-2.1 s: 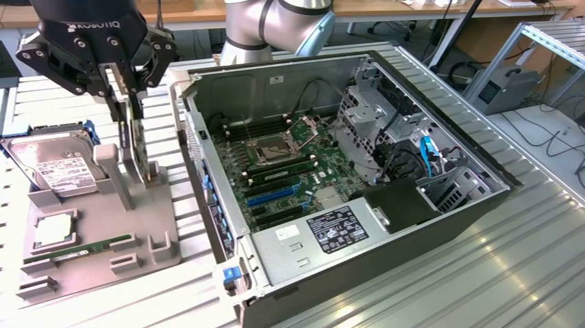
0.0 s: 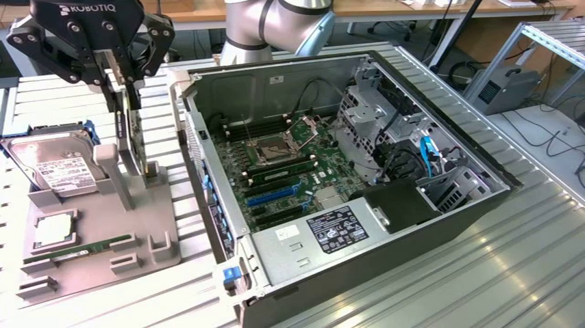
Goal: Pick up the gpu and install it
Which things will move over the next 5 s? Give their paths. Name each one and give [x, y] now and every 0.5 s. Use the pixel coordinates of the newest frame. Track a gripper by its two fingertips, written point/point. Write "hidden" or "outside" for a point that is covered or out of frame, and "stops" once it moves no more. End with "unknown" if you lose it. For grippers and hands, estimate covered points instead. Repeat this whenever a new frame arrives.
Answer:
graphics card: [130, 129] [129, 127] [128, 124] [127, 121] [126, 119] [125, 116] [124, 114] [123, 111] [123, 108] [122, 106] [121, 103]
gripper: [134, 104]/[117, 106] [134, 102]/[116, 104] [133, 100]/[116, 102] [132, 98]/[115, 100] [132, 96]/[114, 98] [131, 93]/[113, 95] [130, 91]/[112, 93] [130, 88]/[112, 90] [129, 86]/[111, 88] [128, 84]/[110, 85] [128, 81]/[109, 83]

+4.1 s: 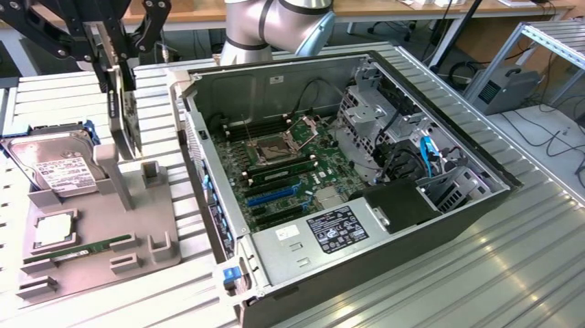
graphics card: [122, 108] [122, 105] [121, 103] [120, 101] [120, 98] [119, 96] [118, 93] [117, 90] [117, 89] [117, 88] [125, 89]
gripper: [129, 85]/[110, 87] [128, 83]/[110, 85] [127, 81]/[109, 83] [127, 79]/[108, 81] [126, 77]/[107, 78] [125, 74]/[106, 76] [125, 71]/[105, 73] [124, 69]/[104, 70] [123, 67]/[104, 68] [124, 67]/[104, 68] [127, 69]/[108, 71]

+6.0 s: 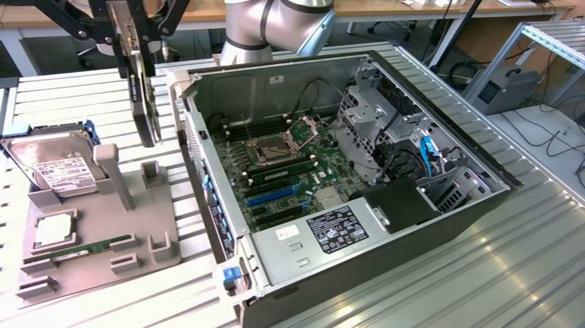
graphics card: [142, 90] [151, 90] [161, 91] [171, 92] [180, 93] [188, 94] [197, 96] [205, 98] [213, 100] [220, 102] [226, 104]
gripper: [149, 71]/[130, 72] [157, 71]/[139, 73] [167, 72]/[149, 74] [175, 74]/[158, 75] [183, 76]/[166, 78] [191, 78]/[174, 80] [199, 80]/[182, 81] [207, 82]/[191, 83] [214, 83]/[198, 85] [220, 85]/[204, 86] [226, 86]/[211, 88]

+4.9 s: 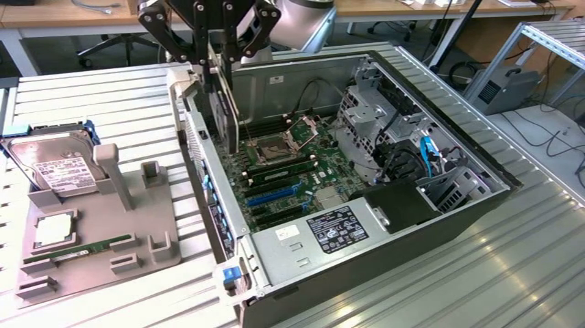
graphics card: [225, 104] [231, 107] [237, 109] [243, 112] [249, 116] [253, 118] [258, 121] [263, 124] [267, 126] [272, 129] [277, 132]
gripper: [225, 86]/[210, 87] [230, 87]/[216, 89] [236, 89]/[221, 90] [241, 91]/[227, 93] [248, 94]/[233, 96] [252, 97]/[238, 99] [257, 100]/[243, 102] [261, 102]/[248, 104] [267, 105]/[253, 107] [271, 107]/[258, 109] [274, 110]/[262, 112]

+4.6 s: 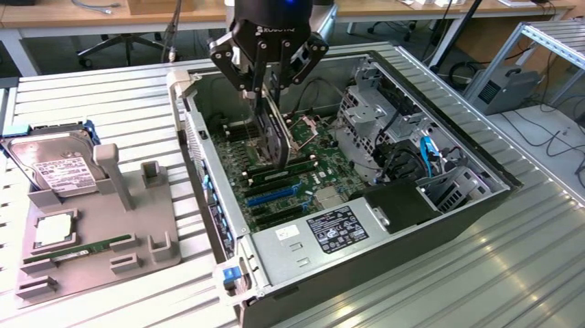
graphics card: [273, 129] [278, 132] [282, 135] [286, 137] [290, 138] [294, 140] [298, 141] [302, 142] [305, 143] [311, 144] [317, 144]
gripper: [271, 108]/[258, 110] [275, 110]/[262, 112] [279, 112]/[267, 114] [283, 114]/[270, 116] [286, 116]/[274, 118] [289, 118]/[277, 119] [293, 119]/[281, 121] [297, 120]/[285, 122] [302, 122]/[290, 124] [306, 125]/[295, 126] [313, 125]/[302, 127]

